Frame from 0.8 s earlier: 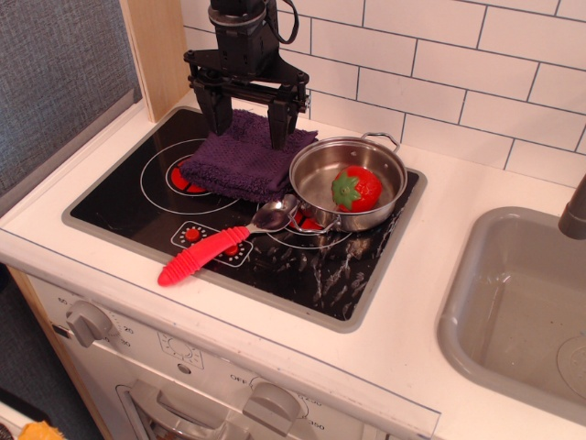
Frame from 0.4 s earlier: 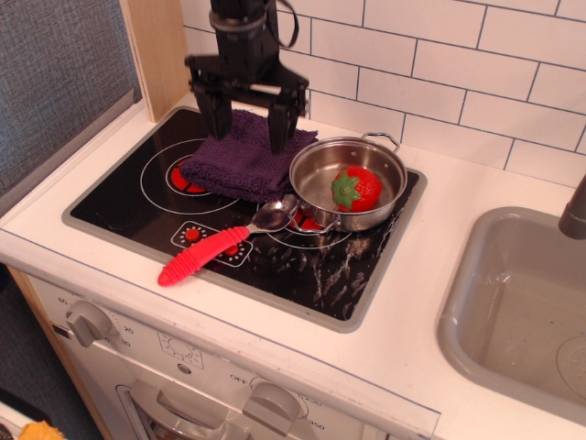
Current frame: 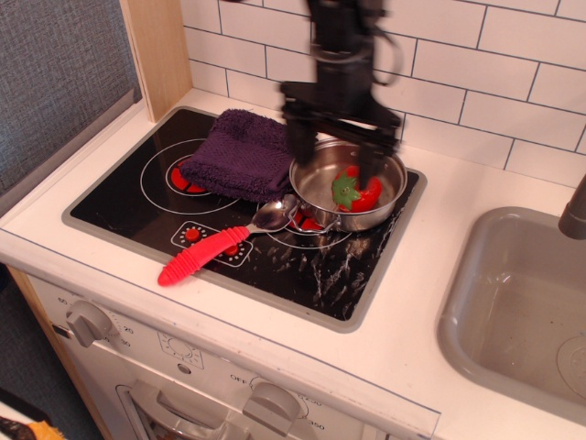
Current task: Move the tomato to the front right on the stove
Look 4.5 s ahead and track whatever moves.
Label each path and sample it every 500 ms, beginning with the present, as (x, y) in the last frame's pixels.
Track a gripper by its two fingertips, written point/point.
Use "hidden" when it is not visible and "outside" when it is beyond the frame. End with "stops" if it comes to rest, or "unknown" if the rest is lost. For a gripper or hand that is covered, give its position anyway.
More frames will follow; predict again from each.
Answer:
red toy tomato with green top: (356, 190) (356, 190) (356, 190) (352, 189) (342, 185) (326, 161) (293, 244) (298, 258) (303, 272) (306, 272)
black robot gripper: (302, 166)/(364, 185) (320, 168)/(380, 191) (326, 165)/(386, 191) (318, 183)/(378, 204) (312, 192)/(363, 211) (293, 169)/(350, 193) (261, 252)/(316, 280) (259, 258)/(316, 290) (256, 264)/(316, 300) (248, 232)/(318, 262)

